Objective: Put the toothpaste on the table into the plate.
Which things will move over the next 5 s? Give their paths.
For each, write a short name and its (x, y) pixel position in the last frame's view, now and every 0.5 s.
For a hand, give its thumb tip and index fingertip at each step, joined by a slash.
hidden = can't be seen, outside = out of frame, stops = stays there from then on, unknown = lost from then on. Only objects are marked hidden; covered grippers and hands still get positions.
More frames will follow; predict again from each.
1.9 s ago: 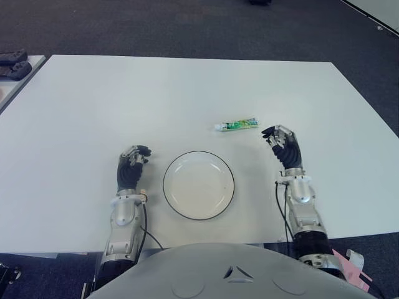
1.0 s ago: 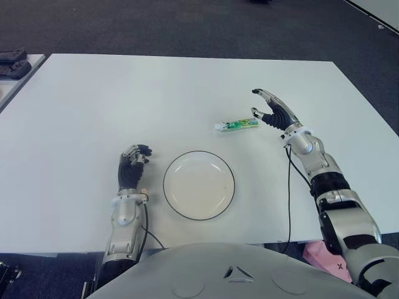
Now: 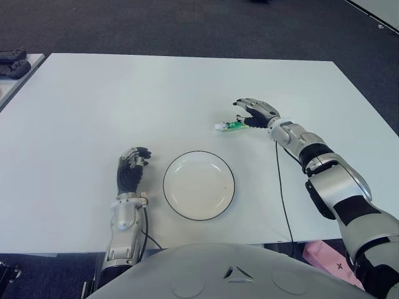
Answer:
green toothpaste tube: (237, 125) (237, 125) (237, 125) (237, 125) (237, 125) (238, 124) (239, 123) (240, 122) (239, 121) (237, 118) (226, 108)
left robot hand: (140, 157)/(151, 153) (139, 160)/(150, 155) (138, 162)/(149, 157) (135, 166)/(147, 161) (132, 170)/(144, 164) (132, 171)/(143, 164) (131, 171)/(143, 164) stops
right robot hand: (238, 116)/(233, 104) (234, 123)/(230, 111) (231, 129)/(227, 119) (229, 132)/(225, 121) (228, 133)/(225, 121) (230, 131)/(226, 121) (233, 129)/(229, 119) (233, 126)/(229, 118) (232, 125)/(229, 117) (229, 123)/(226, 115) (217, 114)/(214, 105)

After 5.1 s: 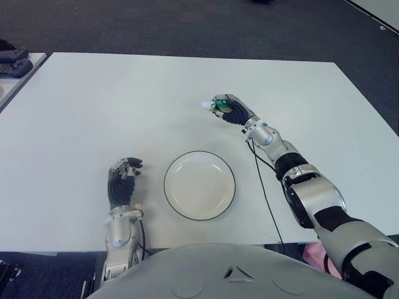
green toothpaste tube: (224, 107) (215, 118) (198, 145) (199, 173) (198, 175) (199, 175) (201, 178) stops
right robot hand: (215, 112)/(212, 103) (208, 125)/(201, 115) (195, 158)/(185, 149) (194, 183)/(184, 181) (193, 186)/(182, 184) (193, 189)/(180, 182) (197, 204)/(172, 179) (203, 206)/(174, 173) (212, 196)/(181, 154) (216, 174)/(204, 123) (230, 142)/(233, 114)

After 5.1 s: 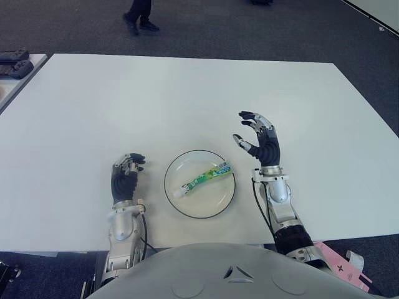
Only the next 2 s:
right robot hand: (234, 135)/(239, 114) (259, 131)/(256, 123) (267, 138)/(264, 131) stops

